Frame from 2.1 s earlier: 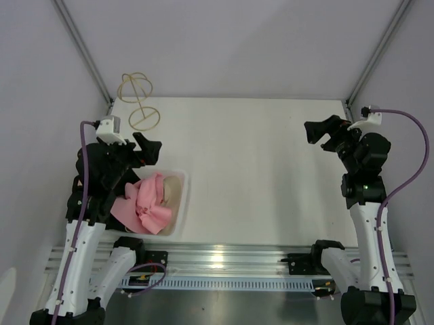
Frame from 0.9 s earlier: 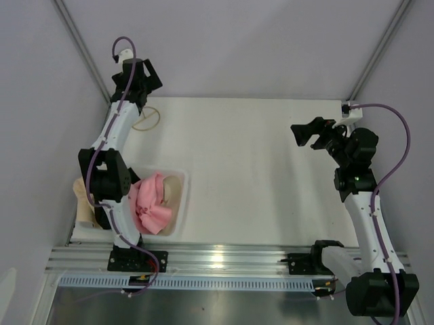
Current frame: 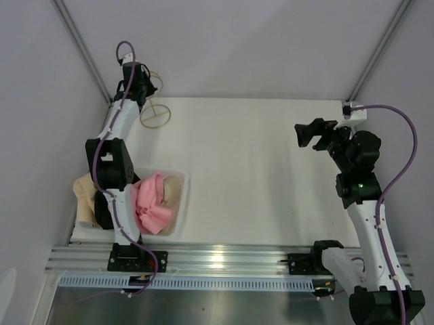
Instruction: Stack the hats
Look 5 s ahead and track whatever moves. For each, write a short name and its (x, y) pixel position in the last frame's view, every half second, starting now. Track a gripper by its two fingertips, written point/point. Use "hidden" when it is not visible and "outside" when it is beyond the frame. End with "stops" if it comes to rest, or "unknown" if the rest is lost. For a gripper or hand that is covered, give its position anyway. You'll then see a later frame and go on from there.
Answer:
gold wire hat stand: (150, 100) (210, 146) (261, 187) (260, 187) (255, 187) stops
pink hat with beige lining: (153, 203) (153, 203) (153, 203) (153, 203) (153, 203) (153, 203) (153, 203) (153, 203) (155, 195) (174, 165) (205, 130)
robot's left gripper: (151, 87)/(151, 87) (222, 127)/(222, 127) (246, 179)/(246, 179) (251, 178)/(251, 178) (238, 172)/(257, 189) (156, 153)/(181, 151) (130, 181)/(151, 168) (144, 182)/(155, 176) (149, 173)/(149, 173) (170, 132)/(170, 132) (202, 105)/(202, 105)
robot's right gripper: (297, 125)/(321, 123) (314, 121)/(338, 128) (321, 138)/(345, 147) (317, 145)/(340, 154) (310, 145)/(332, 152) (296, 143)/(317, 145) (263, 138)/(281, 134) (267, 136)/(286, 131) (265, 136)/(283, 131) (249, 122)/(263, 116) (241, 131)/(253, 123)

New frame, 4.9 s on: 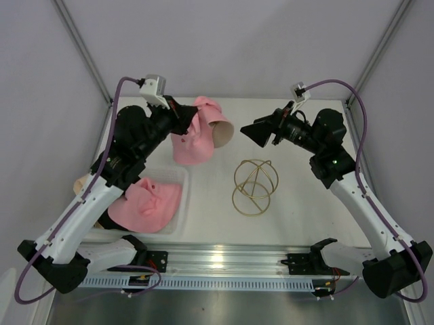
pink hat with beige lining: (200, 131) (230, 129) (245, 136) (249, 152) (251, 167) (260, 183) (258, 188) (252, 177) (252, 177) (252, 178) (253, 182)
robot's left gripper: (196, 107)/(196, 107) (227, 100)/(227, 100) (243, 120)/(243, 120) (249, 138)/(249, 138) (251, 148)/(251, 148) (269, 178)/(269, 178) (265, 185)/(276, 202) (209, 137)/(232, 147) (210, 150)/(226, 149) (228, 156)/(234, 155) (228, 158)/(228, 158)
robot's right gripper: (241, 128)/(254, 121) (251, 133)/(270, 121) (273, 119)/(276, 118) (277, 137)/(301, 135) (290, 158)/(315, 159) (317, 148)/(344, 160) (302, 155)/(328, 163) (282, 149)/(305, 152) (270, 149)/(292, 151) stops

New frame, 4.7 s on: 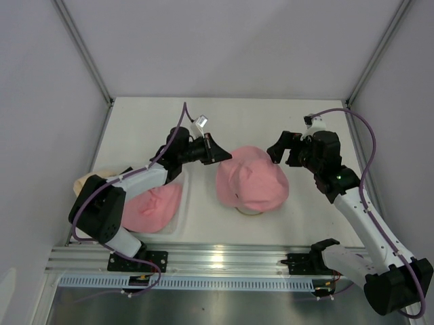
robot's left gripper: (231, 156)/(231, 156) (228, 168)/(228, 168) (224, 169)/(225, 169) (203, 155)/(220, 155) (136, 165)/(160, 152) (127, 194)/(153, 187) (138, 178)/(163, 187) (140, 178)/(162, 190) (134, 181)/(156, 192) (138, 185)/(155, 195) (132, 194)/(139, 198)
robot's right gripper: (269, 149)/(290, 151) (268, 149)/(290, 150) (269, 149)/(291, 150) (278, 133)/(301, 135) (277, 130)/(299, 133) (279, 132)/(300, 135) (282, 132)/(304, 135) (287, 131)/(309, 135) (286, 132)/(308, 136) stops

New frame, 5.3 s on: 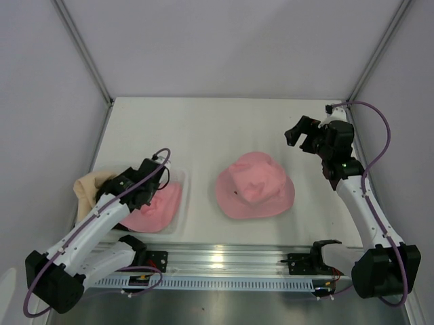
pink bucket hat: (144, 206) (150, 143) (228, 134) (250, 143) (255, 164) (256, 177) (255, 176) (254, 178) stops
robot's left gripper: (139, 193)/(139, 193) (141, 126)/(141, 126) (223, 108)/(223, 108) (254, 119)/(254, 119) (253, 162)/(253, 162) (255, 183)/(255, 183) (252, 183)/(252, 183) (193, 149)/(217, 153) (188, 176)/(203, 170) (209, 179)/(218, 172) (216, 180)/(220, 175)
robot's right gripper: (287, 132)/(308, 138) (285, 129)/(305, 134) (290, 120)/(309, 126) (294, 139)/(312, 148) (296, 145)/(314, 155) (288, 165)/(299, 176) (286, 165)/(288, 167) (286, 164)/(286, 164) (284, 164)/(284, 164) (284, 169)/(284, 169) (284, 168)/(284, 168)

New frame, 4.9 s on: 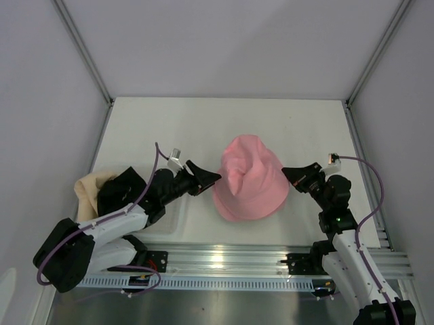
robot's left gripper: (215, 180)/(220, 175) (218, 184)/(223, 178) (224, 178)/(224, 178) (220, 160)/(220, 160) (227, 174)/(227, 174) (222, 173)/(222, 173) (218, 177)/(218, 177) (220, 179)/(220, 179) (207, 183)/(212, 182) (176, 147)/(197, 145) (119, 160)/(140, 143)
robot's right gripper: (284, 168)/(284, 168) (283, 168)/(283, 168) (284, 169)/(284, 169) (291, 167)/(291, 167) (297, 176)/(297, 176) (290, 182)/(290, 182) (285, 176)/(285, 176) (283, 175)/(283, 175) (281, 165)/(300, 173) (305, 125)/(328, 134) (287, 127)/(307, 135)

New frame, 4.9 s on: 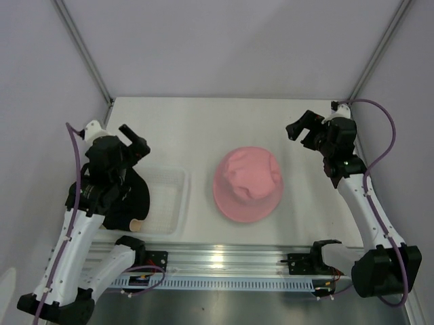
black bucket hat: (123, 199) (123, 199) (123, 199) (127, 197) (155, 149) (191, 148) (212, 143) (227, 141) (244, 148) (246, 160) (251, 171)
robot's left gripper: (122, 155)/(143, 140) (98, 204)/(113, 181) (105, 200)/(114, 182) (112, 195)/(113, 192) (141, 144)/(141, 144) (180, 133)/(180, 133) (199, 130)/(199, 130) (201, 136)/(207, 137) (170, 153)/(185, 146) (194, 163)/(200, 153) (199, 166)/(207, 156)
robot's right gripper: (289, 126)/(309, 134) (285, 127)/(304, 134) (285, 126)/(304, 133) (286, 124)/(304, 131) (270, 106)/(286, 101) (248, 112)/(256, 114) (242, 119)/(246, 124) (243, 123)/(243, 123) (260, 127)/(260, 127) (266, 145)/(266, 145) (275, 168)/(275, 168)

